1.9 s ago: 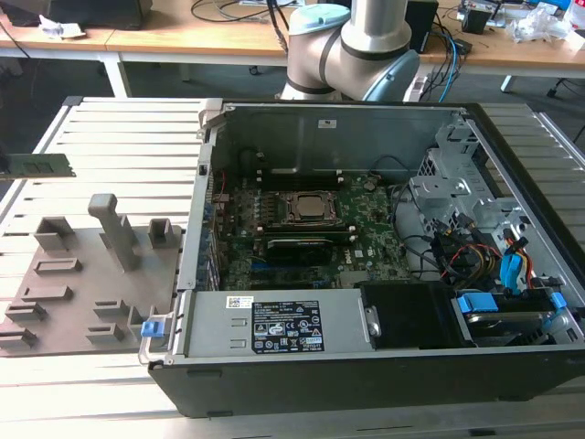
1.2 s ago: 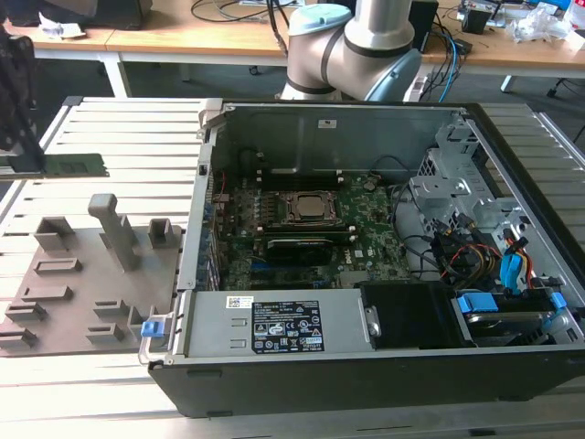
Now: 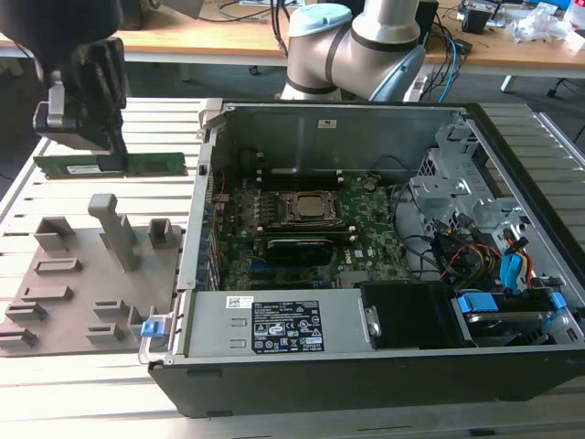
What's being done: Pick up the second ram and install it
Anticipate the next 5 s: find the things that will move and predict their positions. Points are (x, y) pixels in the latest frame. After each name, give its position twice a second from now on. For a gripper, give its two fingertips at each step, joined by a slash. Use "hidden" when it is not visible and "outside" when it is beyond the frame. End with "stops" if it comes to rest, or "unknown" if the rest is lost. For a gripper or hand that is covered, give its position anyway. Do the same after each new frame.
green RAM stick: (111, 166) (136, 165) (162, 164) (186, 164) (206, 164) (226, 163) (246, 163) (267, 163) (287, 163) (308, 163) (330, 162)
gripper: (125, 180)/(124, 182) (151, 179)/(150, 181) (169, 178)/(169, 181) (189, 177)/(189, 180) (214, 176)/(214, 179) (232, 175)/(232, 178) (252, 175)/(252, 177) (272, 174)/(272, 176) (288, 173)/(288, 176) (312, 172)/(313, 175) (338, 171)/(339, 173)

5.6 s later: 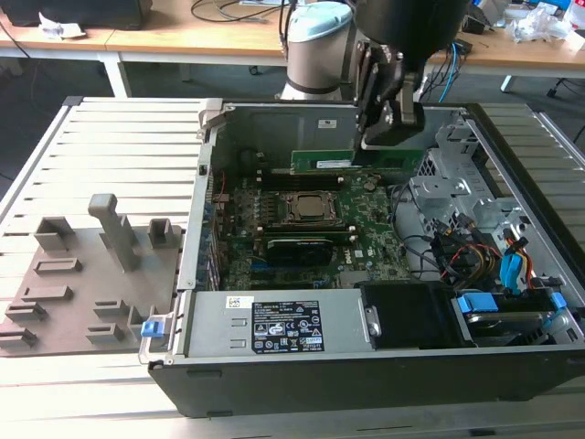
green RAM stick: (357, 162) (373, 159) (389, 157) (405, 154) (420, 152) (412, 155) (406, 159) (399, 163) (391, 167) (382, 168) (372, 169)
gripper: (356, 170)/(357, 172) (371, 169)/(372, 171) (396, 167)/(397, 169) (416, 165)/(417, 167) (418, 159)/(418, 161) (408, 161)/(409, 163) (404, 165)/(405, 167) (399, 169)/(400, 172) (390, 174)/(390, 176) (381, 178)/(381, 181) (368, 177)/(368, 179)

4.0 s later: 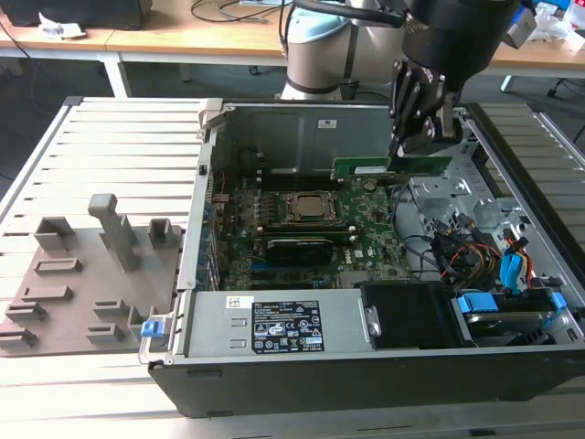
green RAM stick: (391, 167) (382, 168) (372, 169) (363, 170) (354, 172) (348, 173) (344, 174) (342, 175) (342, 175) (340, 175) (337, 177)
gripper: (390, 174)/(390, 176) (381, 178)/(381, 181) (368, 177)/(368, 179) (357, 170)/(357, 172) (352, 174)/(353, 177) (349, 179)/(350, 181) (342, 180)/(342, 182) (342, 180)/(342, 182) (342, 180)/(342, 182) (341, 180)/(342, 183) (336, 181)/(337, 183)

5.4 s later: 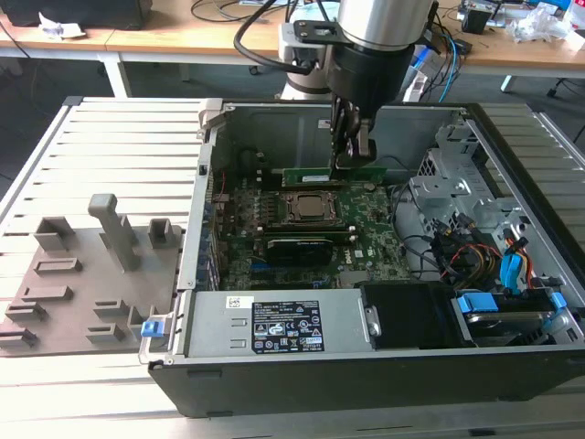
green RAM stick: (334, 177) (332, 180) (331, 183) (330, 187) (324, 191) (321, 194) (320, 196) (319, 199) (316, 206) (314, 211) (312, 216)
gripper: (334, 181)/(335, 184) (334, 185)/(334, 187) (333, 188)/(333, 190) (332, 192)/(333, 194) (329, 197)/(329, 199) (322, 198)/(322, 200) (321, 201)/(321, 203) (319, 204)/(319, 206) (317, 211)/(318, 213) (317, 215)/(317, 217) (314, 219)/(314, 221)

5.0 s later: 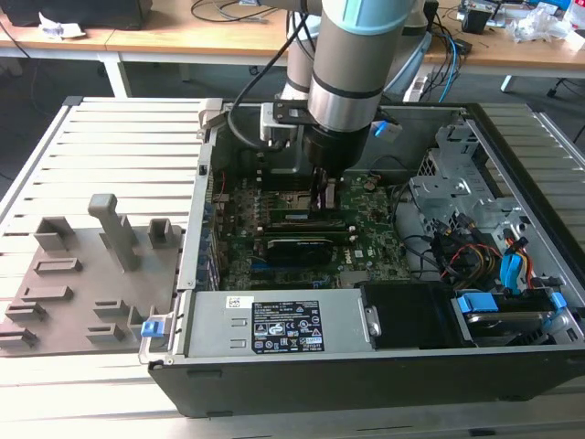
green RAM stick: (312, 216) (310, 219) (309, 222) (307, 224) stops
gripper: (314, 219)/(314, 221) (312, 224)/(313, 226) (310, 227)/(311, 229) (308, 228)/(308, 230) (307, 228)/(307, 230) (307, 229)/(307, 231) (307, 229)/(307, 231) (307, 230)/(307, 232) (307, 232)/(307, 234) (307, 230)/(307, 235) (308, 215)/(308, 220)

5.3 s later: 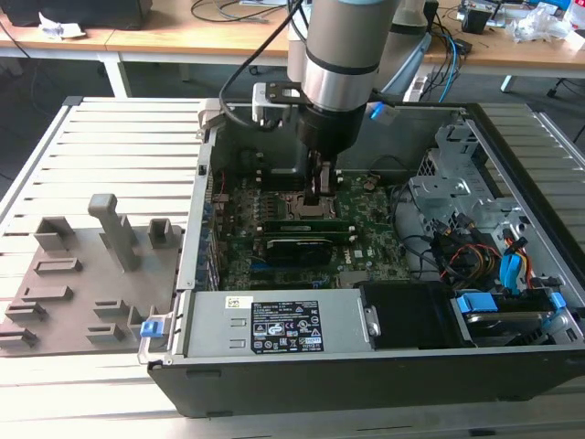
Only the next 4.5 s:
gripper: (309, 208)/(309, 209) (309, 207)/(309, 207) (310, 207)/(310, 207) (330, 214)/(330, 214) (340, 224)/(340, 224) (340, 223)/(340, 223) (326, 223)/(326, 223) (298, 224)/(298, 224) (287, 227)/(287, 227) (289, 224)/(289, 224)

